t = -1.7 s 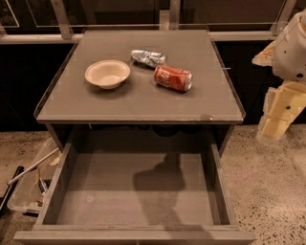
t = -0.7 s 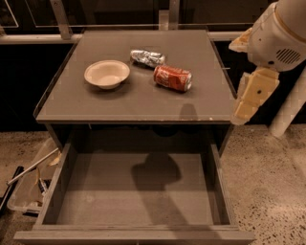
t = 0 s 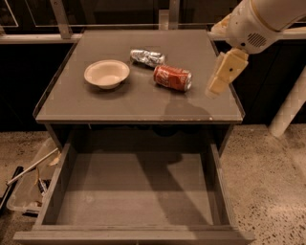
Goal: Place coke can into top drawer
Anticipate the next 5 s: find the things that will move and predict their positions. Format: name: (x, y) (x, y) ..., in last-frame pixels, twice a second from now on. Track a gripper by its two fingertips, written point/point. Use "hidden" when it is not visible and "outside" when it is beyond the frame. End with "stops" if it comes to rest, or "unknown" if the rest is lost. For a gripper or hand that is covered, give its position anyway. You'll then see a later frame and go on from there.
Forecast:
red coke can: (173, 78) (173, 78) (173, 78) (173, 78) (173, 78) (173, 78) (173, 79) (173, 79) (175, 79) (177, 80) (185, 83)
robot gripper: (210, 95)/(212, 30) (203, 92)/(207, 33) (194, 93)/(200, 40) (185, 96)/(192, 50) (179, 96)/(186, 55) (174, 95)/(181, 59) (173, 90)/(179, 64) (174, 86)/(178, 67) (176, 86)/(180, 68) (178, 87)/(182, 68) (186, 92)/(189, 71)

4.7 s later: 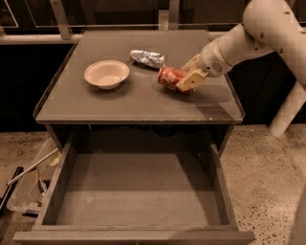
red coke can: (177, 80) (188, 85) (199, 90) (209, 103) (219, 132) (207, 153) (203, 160) (189, 168) (178, 169) (169, 171) (163, 174)
robot gripper: (178, 87)/(182, 68) (189, 94)/(193, 73) (201, 100)/(204, 77) (211, 115)/(214, 89) (219, 145)/(223, 118) (208, 167)/(212, 142) (204, 174)/(208, 149) (189, 180)/(193, 157) (179, 181)/(183, 159) (169, 182)/(175, 161) (163, 187)/(168, 165)

